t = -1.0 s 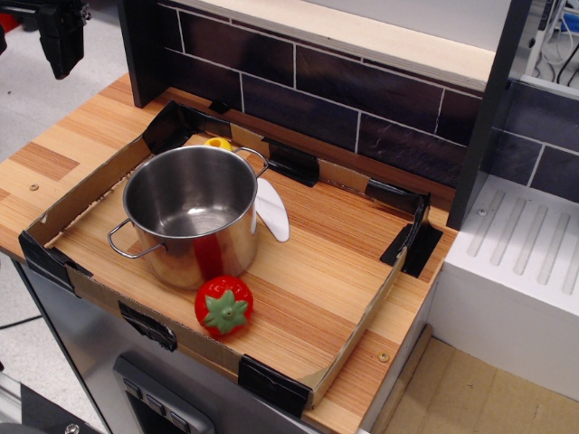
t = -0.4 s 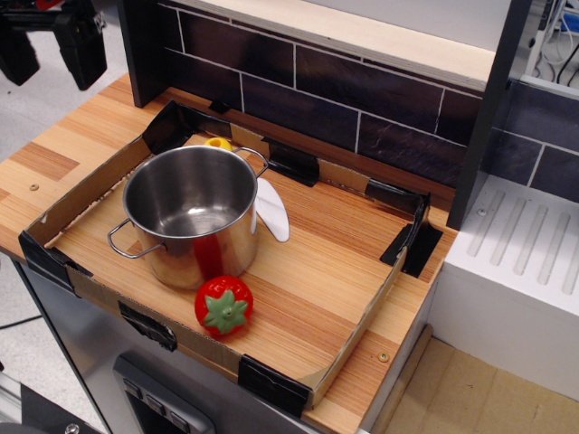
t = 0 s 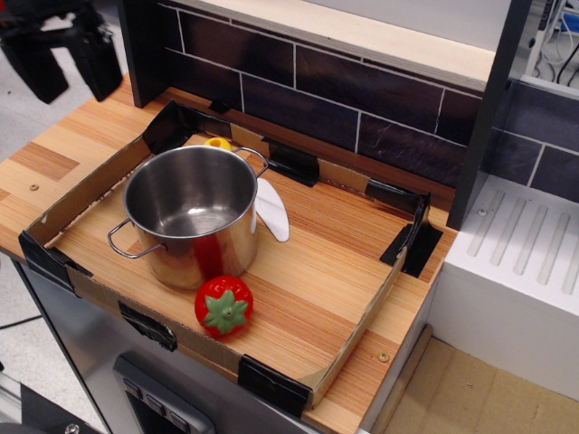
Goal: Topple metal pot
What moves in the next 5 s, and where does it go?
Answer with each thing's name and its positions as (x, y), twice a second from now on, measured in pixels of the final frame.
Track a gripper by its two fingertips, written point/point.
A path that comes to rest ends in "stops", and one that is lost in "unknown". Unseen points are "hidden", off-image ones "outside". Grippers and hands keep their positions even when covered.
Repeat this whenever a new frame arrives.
metal pot: (194, 215) (194, 215) (194, 215) (177, 206) (143, 158) (181, 139) (253, 157) (311, 182) (337, 188) (343, 208) (338, 212)
black robot gripper: (49, 101)/(102, 99) (87, 154)/(141, 157) (115, 193)/(157, 199) (113, 176)/(123, 180) (81, 126)/(90, 128) (120, 108)/(130, 110) (202, 128)/(213, 131) (272, 159)/(282, 164) (280, 187)/(289, 192) (285, 207)/(295, 211) (257, 173)/(294, 179)

